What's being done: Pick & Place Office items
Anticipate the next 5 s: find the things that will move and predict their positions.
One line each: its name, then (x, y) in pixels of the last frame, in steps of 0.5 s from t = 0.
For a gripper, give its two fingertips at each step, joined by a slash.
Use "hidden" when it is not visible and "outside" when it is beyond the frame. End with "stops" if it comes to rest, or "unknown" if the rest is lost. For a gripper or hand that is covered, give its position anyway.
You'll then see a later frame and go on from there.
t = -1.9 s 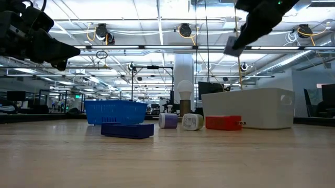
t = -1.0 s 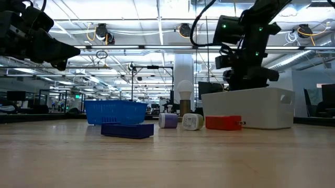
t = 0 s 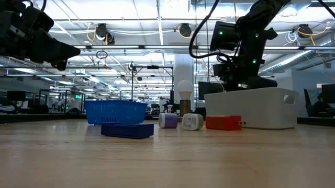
robot's right gripper: (242, 108)/(232, 103) (232, 54)/(227, 56) outside/(248, 3) (266, 3)/(265, 5) (259, 28)/(259, 28) (261, 33)/(261, 33) (260, 34)/(260, 34) (260, 35)/(260, 35) (251, 37)/(251, 37) (225, 53)/(224, 56) (215, 55)/(208, 63)

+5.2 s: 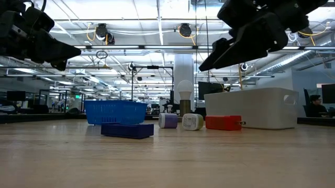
green and white charger: (193, 122) (193, 122) (193, 122) (193, 122) (196, 122) (198, 122) (199, 118) (192, 54) (228, 2) (259, 12) (261, 29)
robot's right gripper: (212, 59)/(203, 63) (206, 79)/(189, 79) (200, 104)/(185, 101) (198, 107)/(186, 105) (195, 106)/(189, 105) (199, 109)/(191, 108) (200, 111)/(194, 111) (192, 50)/(188, 54) (227, 0)/(223, 7) (257, 10)/(253, 16) (259, 25)/(255, 31)

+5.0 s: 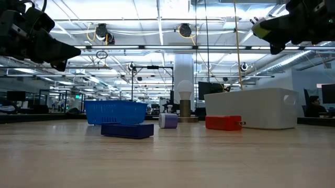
green and white charger: (261, 29) (260, 35) (260, 41) (251, 44) (244, 71) hidden hidden hidden hidden hidden hidden
robot's right gripper: (259, 25)/(255, 31) (258, 36)/(254, 41) (257, 37)/(254, 42) (249, 41)/(248, 45) (241, 76)/(241, 78) (244, 103)/(245, 103) (245, 108)/(245, 108) (244, 103)/(244, 102) (241, 56)/(240, 60) (252, 29)/(252, 29) (262, 24)/(262, 24)

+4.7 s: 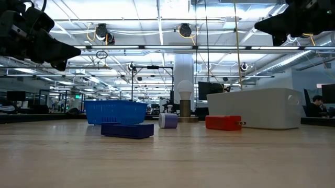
robot's left gripper: (80, 54)/(79, 53) (80, 54)/(79, 53) (80, 54)/(79, 53) (80, 54)/(79, 53) (81, 51)/(80, 50) (96, 52)/(96, 51) (131, 47)/(131, 46) (140, 63)/(139, 62) (148, 86)/(133, 84) (140, 114)/(119, 117) (139, 128)/(123, 132)
robot's right gripper: (256, 26)/(256, 26) (263, 29)/(263, 29) (260, 41)/(260, 41) (259, 42)/(259, 42) (259, 42)/(259, 42) (259, 42)/(259, 43) (259, 44)/(259, 44) (259, 44)/(259, 44) (259, 45)/(259, 45) stops

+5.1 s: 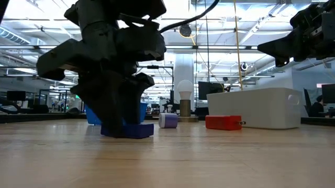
dark blue flat box: (127, 131) (129, 98) (115, 10) (87, 13) (80, 34) (82, 42) (87, 50) (108, 56) (116, 89) hidden hidden
robot's left gripper: (137, 127)/(124, 130) (137, 97)/(126, 97) (125, 18)/(115, 14) (95, 16)/(90, 11) (86, 35)/(82, 32) (84, 50)/(80, 47) (89, 44)/(88, 41) (110, 50)/(111, 48) (119, 88)/(120, 88) (117, 106)/(116, 108) (117, 107)/(116, 109)

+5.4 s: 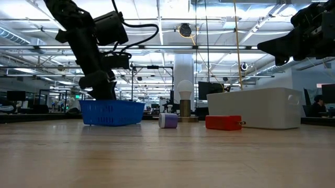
robot's left gripper: (117, 106)/(116, 109) (128, 75)/(126, 74) (114, 4)/(114, 3) (80, 14)/(80, 14) (75, 39)/(75, 39) (76, 48)/(76, 48) stops
robot's right gripper: (258, 50)/(258, 50) (259, 51)/(259, 51) (259, 52)/(259, 52) (259, 52)/(259, 52) (259, 52)/(259, 52) (259, 52)/(259, 52) (258, 48)/(258, 48) (247, 57)/(247, 58) (233, 50)/(224, 53) (232, 59)/(212, 65) (223, 85)/(207, 86)

